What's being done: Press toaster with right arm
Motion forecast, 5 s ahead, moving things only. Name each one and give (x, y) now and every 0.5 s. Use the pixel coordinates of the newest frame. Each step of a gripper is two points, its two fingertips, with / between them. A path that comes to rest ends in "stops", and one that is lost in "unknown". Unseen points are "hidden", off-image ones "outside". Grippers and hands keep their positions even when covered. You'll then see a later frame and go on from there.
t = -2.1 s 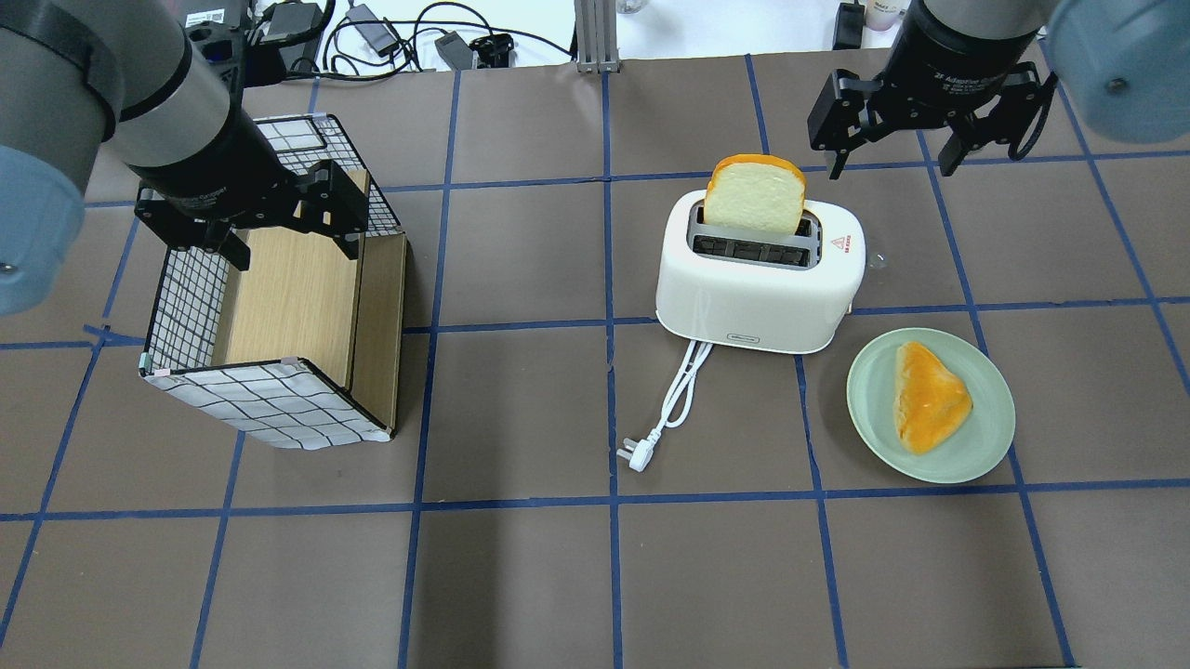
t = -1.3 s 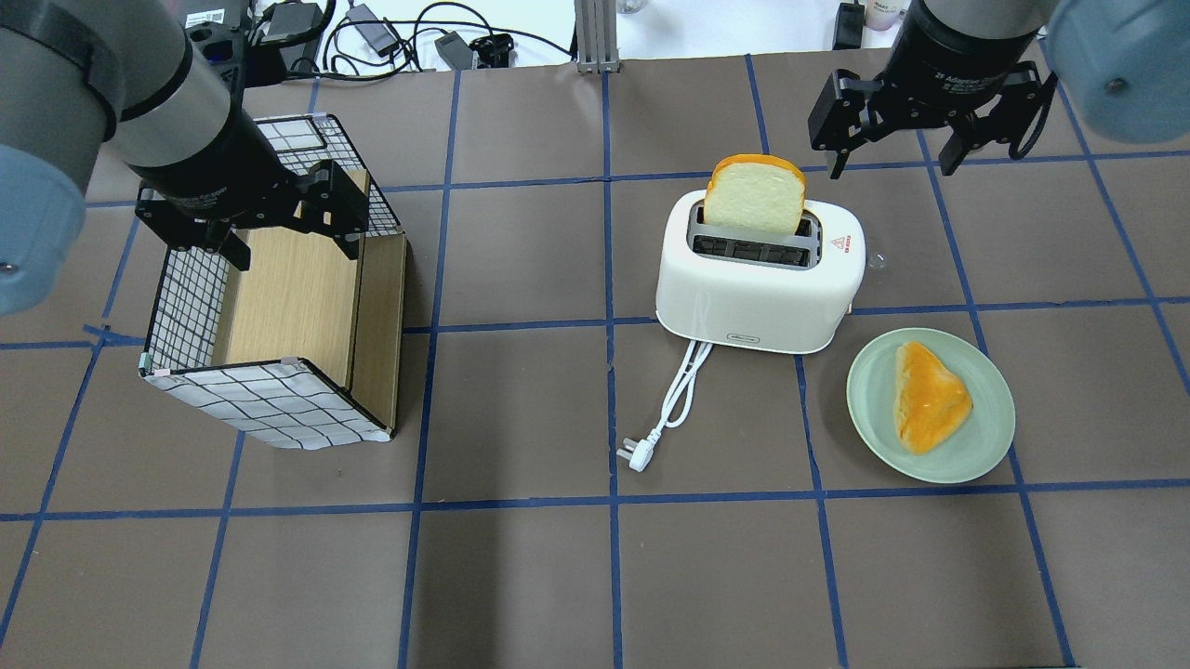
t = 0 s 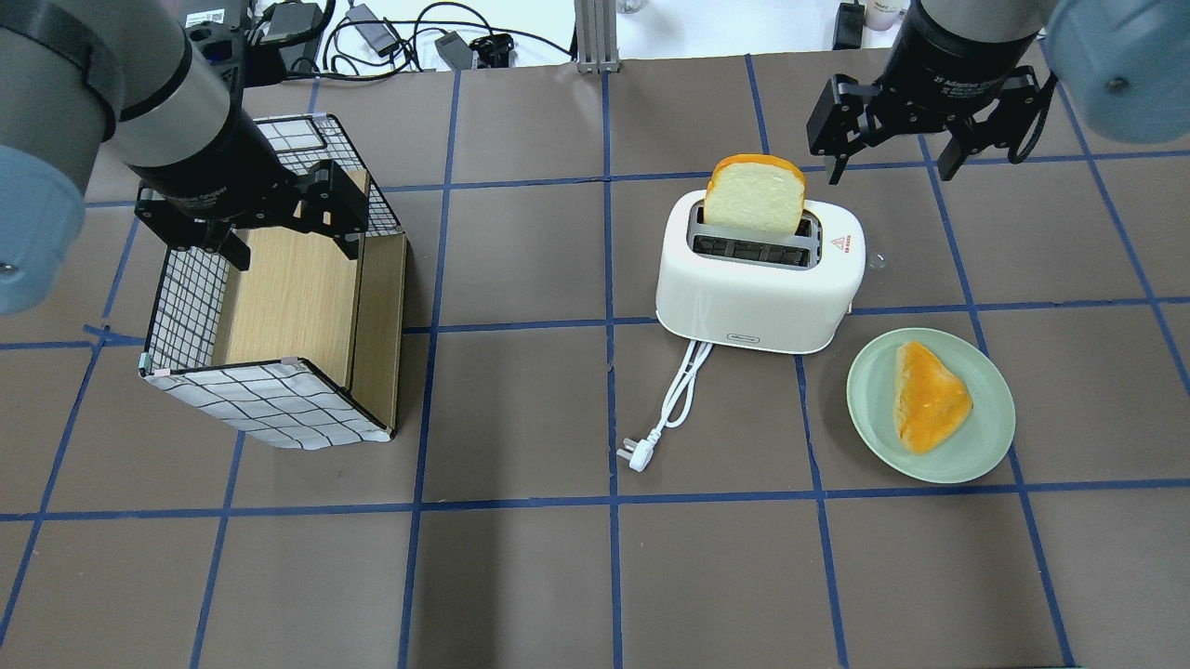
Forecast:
robot's right gripper: (835, 175)/(939, 172) (838, 174)/(941, 171) (838, 173)/(942, 170) (891, 156)/(989, 154) (941, 162)/(1015, 175) (899, 187)/(932, 198) (922, 216)/(923, 216) (896, 234)/(896, 234) (885, 251)/(885, 251) stops

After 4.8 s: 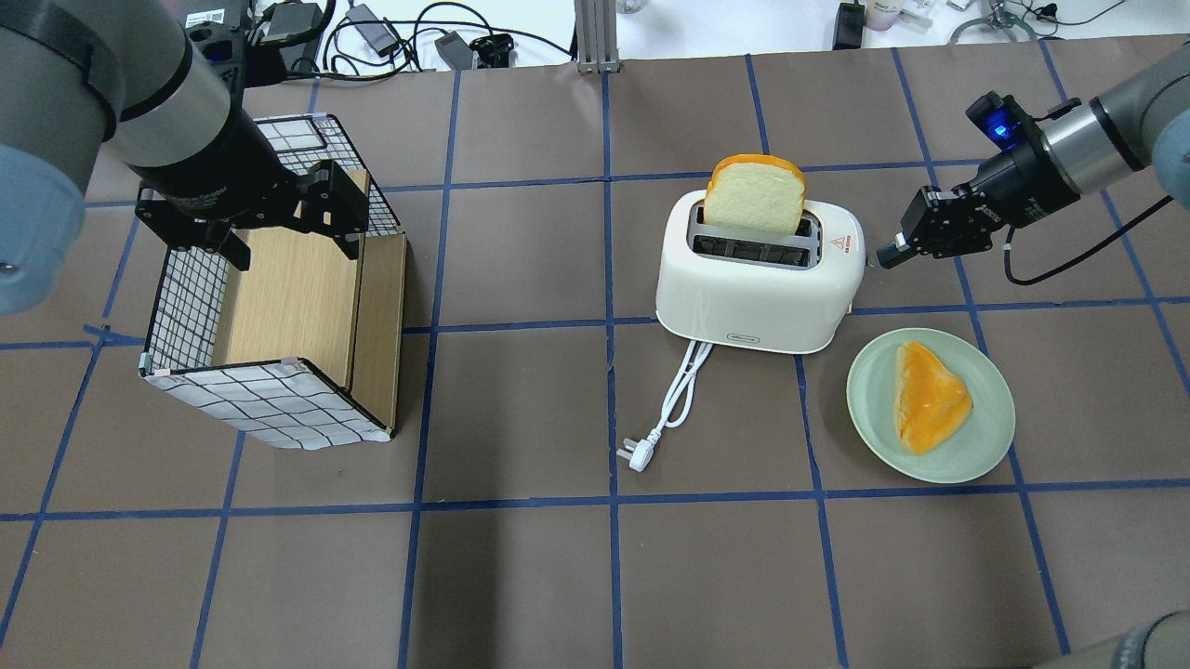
slice of white bread: (753, 201) (753, 201) (753, 205) (752, 216) (751, 225) (751, 233) (754, 231) (755, 218) (753, 203) stops
robot's right gripper: (883, 254)/(883, 254) (882, 250)/(883, 250) (879, 255)/(879, 255) (873, 266)/(873, 266) (869, 272)/(869, 272) (866, 277)/(866, 277) (867, 280)/(867, 280) (894, 260)/(894, 261) (958, 225)/(958, 225) (1031, 198)/(1037, 200) (1025, 165)/(1103, 177)

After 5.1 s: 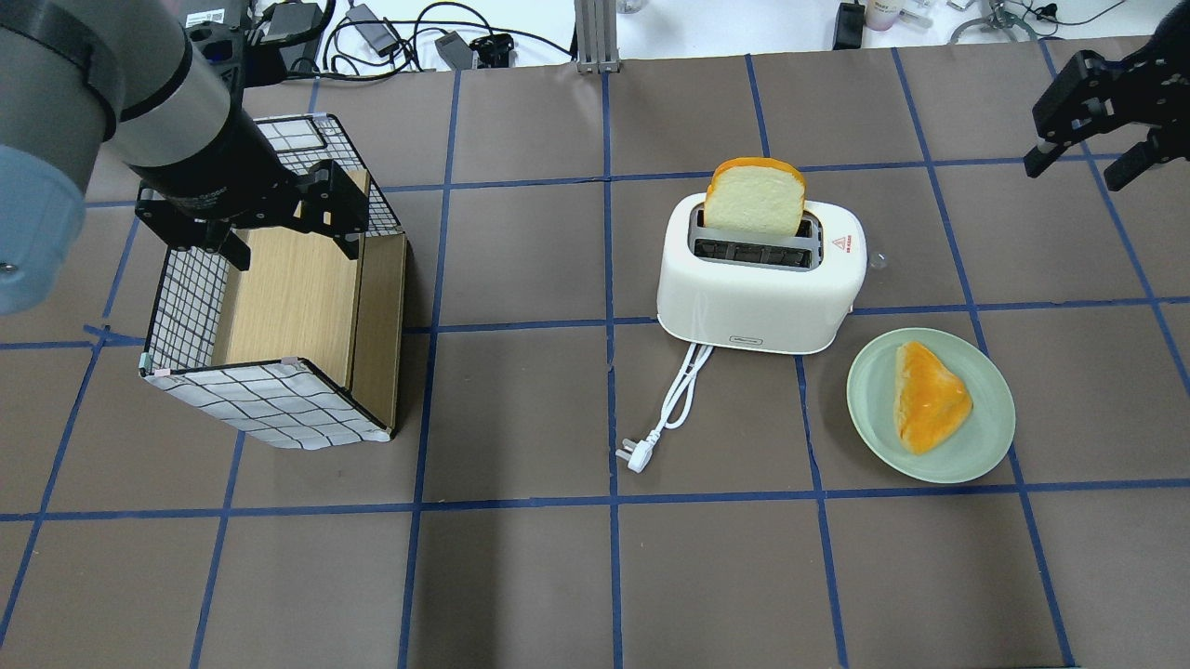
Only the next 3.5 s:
robot's right gripper: (1004, 156)/(1099, 170) (869, 137)/(976, 153) (816, 137)/(921, 147) (839, 145)/(946, 146) (832, 147)/(938, 149) (835, 156)/(940, 157) stops

